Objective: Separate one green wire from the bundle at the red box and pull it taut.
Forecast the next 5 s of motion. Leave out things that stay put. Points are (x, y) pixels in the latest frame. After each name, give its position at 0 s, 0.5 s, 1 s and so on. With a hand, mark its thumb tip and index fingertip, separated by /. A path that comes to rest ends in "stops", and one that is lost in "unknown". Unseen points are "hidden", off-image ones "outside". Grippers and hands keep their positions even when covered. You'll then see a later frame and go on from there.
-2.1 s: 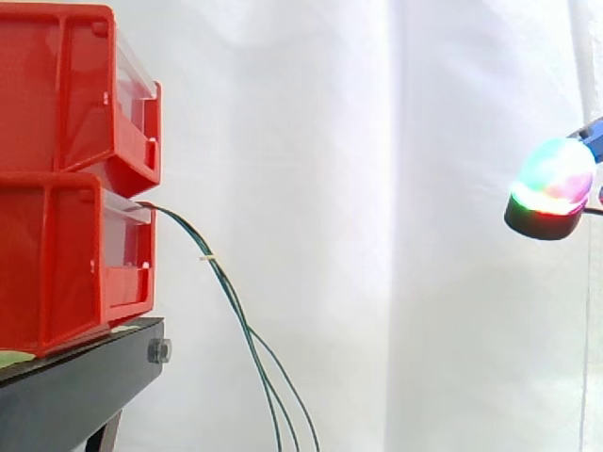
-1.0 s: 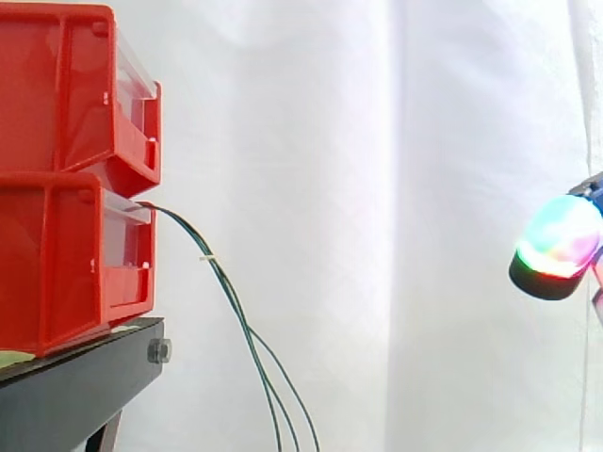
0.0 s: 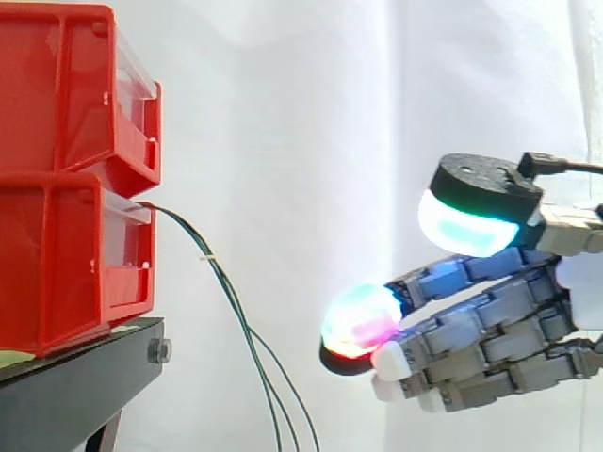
green wire: (239, 311) (239, 311) (224, 316) (235, 314) (235, 315) (242, 312) (252, 309) (261, 306) (287, 294) (320, 270) (354, 224)
green wire: (239, 313) (239, 313) (227, 313) (236, 312) (234, 313) (237, 312) (243, 310) (249, 309) (276, 299) (310, 279) (337, 240)
green wire: (236, 305) (236, 305) (225, 309) (233, 308) (231, 309) (234, 307) (238, 304) (242, 301) (268, 288) (302, 263) (338, 220)
small yellow wire tie: (208, 257) (208, 257) (203, 259) (204, 255) (200, 250) (197, 243) (194, 238) (191, 232) (196, 221) (205, 203) (215, 173)
five-fingered robot hand: (431, 224)/(332, 330) (350, 204)/(253, 302) (278, 247)/(191, 340) (262, 252)/(175, 345) (255, 264)/(160, 369) (250, 255)/(152, 372) (242, 232)/(147, 355) (233, 208)/(141, 339) (244, 186)/(171, 302) (253, 164)/(203, 255) (244, 147)/(212, 204)

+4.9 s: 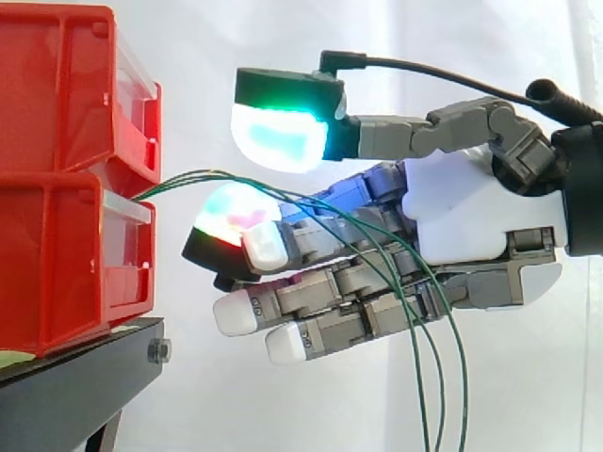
green wire: (358, 222) (339, 229) (344, 227) (343, 243) (344, 255) (349, 252) (354, 249) (364, 244) (378, 238) (392, 231) (403, 217)
green wire: (339, 239) (326, 243) (334, 235) (327, 251) (320, 263) (313, 262) (306, 261) (306, 257) (311, 250) (316, 244) (324, 230)
green wire: (344, 218) (314, 228) (324, 220) (317, 237) (311, 250) (305, 250) (300, 251) (301, 249) (307, 244) (313, 239) (321, 223)
small yellow wire tie: (216, 173) (210, 173) (220, 170) (222, 181) (224, 189) (226, 190) (229, 191) (237, 191) (250, 192) (263, 192) (273, 185)
five-fingered robot hand: (244, 143)/(213, 203) (246, 164)/(209, 204) (245, 161)/(220, 201) (251, 161)/(224, 214) (258, 163)/(228, 225) (264, 171)/(232, 224) (270, 180)/(237, 223) (277, 181)/(248, 223) (284, 178)/(263, 222) (292, 174)/(279, 221) (294, 166)/(292, 208)

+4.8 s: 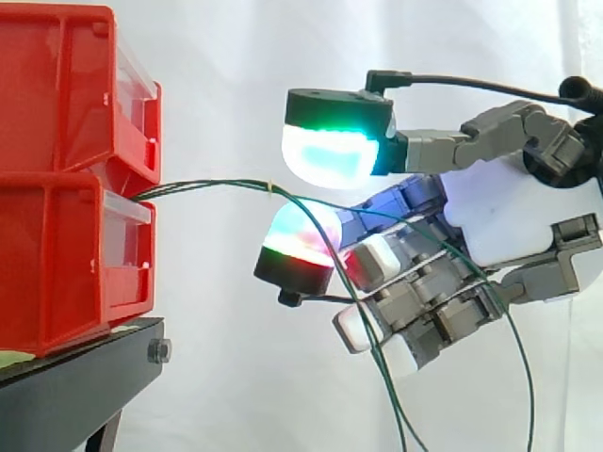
green wire: (400, 219) (406, 213) (405, 213) (409, 216) (412, 217) (418, 216) (426, 208) (439, 197) (453, 199) (429, 241) (394, 286)
green wire: (321, 234) (329, 224) (329, 225) (328, 226) (327, 226) (326, 225) (325, 221) (318, 222) (288, 253) (266, 269) (252, 280)
green wire: (318, 227) (325, 218) (325, 218) (324, 220) (323, 220) (322, 218) (320, 214) (313, 218) (285, 252) (263, 269) (250, 282)
small yellow wire tie: (269, 187) (278, 181) (278, 181) (279, 184) (278, 184) (276, 183) (275, 179) (275, 186) (269, 235) (260, 271) (247, 288)
five-fingered robot hand: (294, 161)/(289, 211) (295, 172)/(296, 203) (297, 163)/(297, 205) (299, 173)/(297, 207) (299, 179)/(296, 207) (299, 176)/(296, 205) (299, 172)/(297, 200) (309, 168)/(309, 196) (337, 178)/(339, 205) (344, 219)/(343, 246) (338, 261)/(332, 288)

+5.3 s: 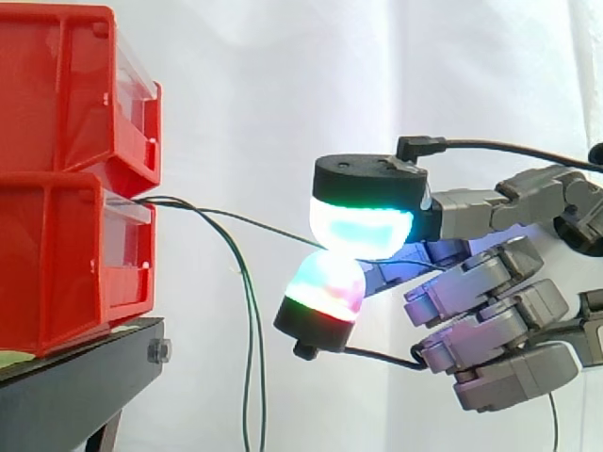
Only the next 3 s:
green wire: (397, 262) (383, 292) (369, 322) (332, 339) (246, 328) (256, 332) (287, 310)
green wire: (248, 280) (242, 284) (237, 288) (235, 293) (210, 301) (146, 310) (120, 315)
green wire: (244, 281) (236, 286) (229, 292) (227, 297) (208, 302) (141, 310) (112, 311)
small yellow wire tie: (237, 271) (231, 288) (225, 305) (236, 334) (231, 357) (133, 319) (103, 314)
five-fingered robot hand: (322, 234)/(315, 260) (336, 268)/(327, 296) (349, 302)/(339, 331) (360, 330)/(349, 360) outside (391, 362)/(367, 386) (372, 310)/(348, 337)

